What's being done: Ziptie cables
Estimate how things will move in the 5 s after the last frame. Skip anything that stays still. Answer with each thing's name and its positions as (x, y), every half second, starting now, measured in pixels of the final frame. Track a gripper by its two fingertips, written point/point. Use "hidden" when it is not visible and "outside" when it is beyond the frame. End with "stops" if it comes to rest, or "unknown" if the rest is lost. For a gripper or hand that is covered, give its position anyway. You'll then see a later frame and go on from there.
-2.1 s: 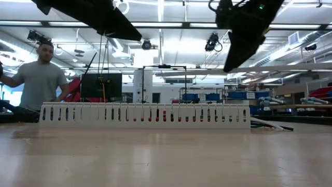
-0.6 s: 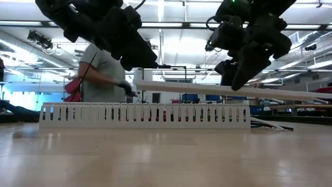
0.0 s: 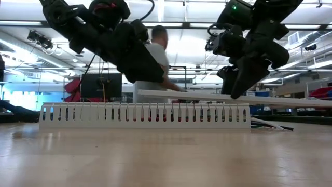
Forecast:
robot's left gripper: (163, 79)/(163, 73) (163, 84)/(163, 78) (164, 84)/(164, 78) (165, 85)/(165, 78) (166, 86)/(166, 80) (165, 89)/(165, 83) (165, 89)/(165, 86) (164, 89)/(164, 88) (165, 98)/(165, 97) stops

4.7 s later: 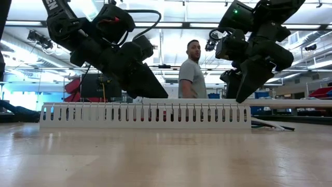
white slotted cable duct: (146, 115) (146, 115) (147, 115) (149, 115) (150, 116) stops
bundle of multicolored cables: (156, 118) (156, 118) (158, 118) (160, 118) (161, 118) stops
robot's left gripper: (167, 97)/(167, 96) (165, 100)/(165, 99) (165, 109)/(165, 109) (165, 110)/(165, 110) (164, 111)/(164, 111) (164, 111)/(164, 111) (171, 82)/(171, 81) (134, 91)/(132, 91) (133, 93)/(126, 91) (137, 112)/(128, 115) (136, 116)/(134, 116)

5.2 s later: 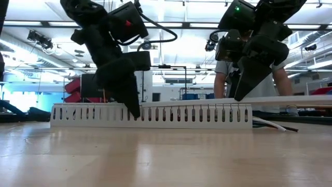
white slotted cable duct: (152, 115) (153, 115) (151, 115) (155, 113) (162, 111) (161, 113) (161, 115) stops
long white duct cover: (242, 101) (243, 102) (243, 104) (249, 104) (256, 104) stops
bundle of multicolored cables: (163, 118) (165, 118) (162, 118) (167, 115) (174, 114) (173, 116) stops
robot's left gripper: (137, 118)/(137, 118) (140, 116)/(143, 115) (141, 116)/(144, 114) (146, 113)/(149, 111) (158, 105)/(158, 104) (139, 108)/(132, 112) (122, 117)/(116, 122) (126, 117)/(122, 121) (127, 119)/(123, 123) stops
robot's right gripper: (234, 98)/(227, 104) (235, 101)/(229, 106) (225, 95)/(219, 99) (212, 80)/(207, 86) (205, 75)/(199, 81) (214, 81)/(207, 87) (215, 82)/(208, 88) (209, 79)/(205, 84) (208, 84)/(208, 85) (208, 92)/(208, 92) (208, 106)/(208, 106)

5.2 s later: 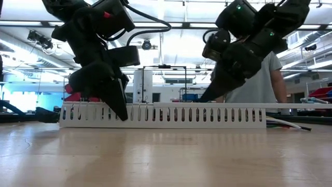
white slotted cable duct: (163, 115) (161, 115) (160, 115) (162, 115) (163, 115) (164, 115) (164, 115) (161, 115) (167, 116) (172, 116) (168, 116)
long white duct cover: (254, 105) (251, 105) (250, 105) (250, 105) (248, 105) (246, 105) (246, 105) (239, 105) (240, 105) stops
bundle of multicolored cables: (174, 118) (171, 118) (170, 118) (172, 118) (173, 118) (174, 118) (174, 118) (171, 118) (179, 118) (185, 119) (179, 118)
robot's left gripper: (128, 120)/(124, 123) (129, 118)/(124, 123) (128, 105)/(119, 112) (141, 110)/(135, 118) (140, 120)/(135, 127) (142, 120)/(137, 126) (141, 120)/(136, 127) (138, 122)/(133, 128) (132, 111)/(124, 120) (121, 119)/(111, 128) (120, 120)/(112, 128)
robot's right gripper: (202, 105)/(202, 105) (194, 108)/(194, 108) (196, 109)/(196, 109) (196, 109)/(196, 109) (195, 108)/(195, 108) (183, 103)/(183, 103) (199, 88)/(199, 88) (182, 116)/(182, 116) (184, 116)/(184, 116) (186, 117)/(186, 117) (194, 91)/(194, 91)

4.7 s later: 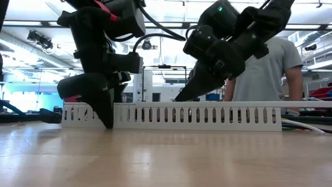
white slotted cable duct: (172, 116) (164, 115) (164, 115) (161, 115) (161, 115) (165, 115) (165, 116) (165, 116) (166, 116) (165, 116) (161, 115)
bundle of multicolored cables: (186, 119) (175, 118) (174, 118) (171, 118) (173, 118) (179, 118) (180, 118) (181, 118) (181, 118) (179, 118) (174, 118)
robot's left gripper: (120, 120)/(111, 128) (119, 120)/(114, 127) (119, 121)/(113, 128) (116, 122)/(110, 129) (120, 119)/(114, 127) (132, 115)/(128, 124) (131, 119)/(125, 126) (128, 120)/(122, 127) (131, 120)/(125, 127) (127, 121)/(120, 128) (128, 121)/(123, 128)
robot's right gripper: (181, 108)/(181, 108) (204, 108)/(204, 108) (192, 86)/(192, 86) (189, 117)/(189, 117) (176, 119)/(176, 119) (177, 119)/(177, 119) (185, 93)/(185, 93) (177, 116)/(177, 116) (178, 100)/(178, 100) (182, 116)/(182, 116) (175, 102)/(175, 102)

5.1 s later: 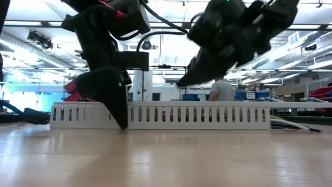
robot's right gripper: (176, 89)/(176, 89) (200, 76)/(193, 82) (242, 88)/(232, 93) (251, 94)/(238, 99) (259, 102)/(244, 104) (262, 105)/(248, 107) (256, 103)/(246, 106) (252, 102)/(241, 105) (252, 118)/(240, 118) (253, 117)/(241, 118) (244, 110)/(233, 113)

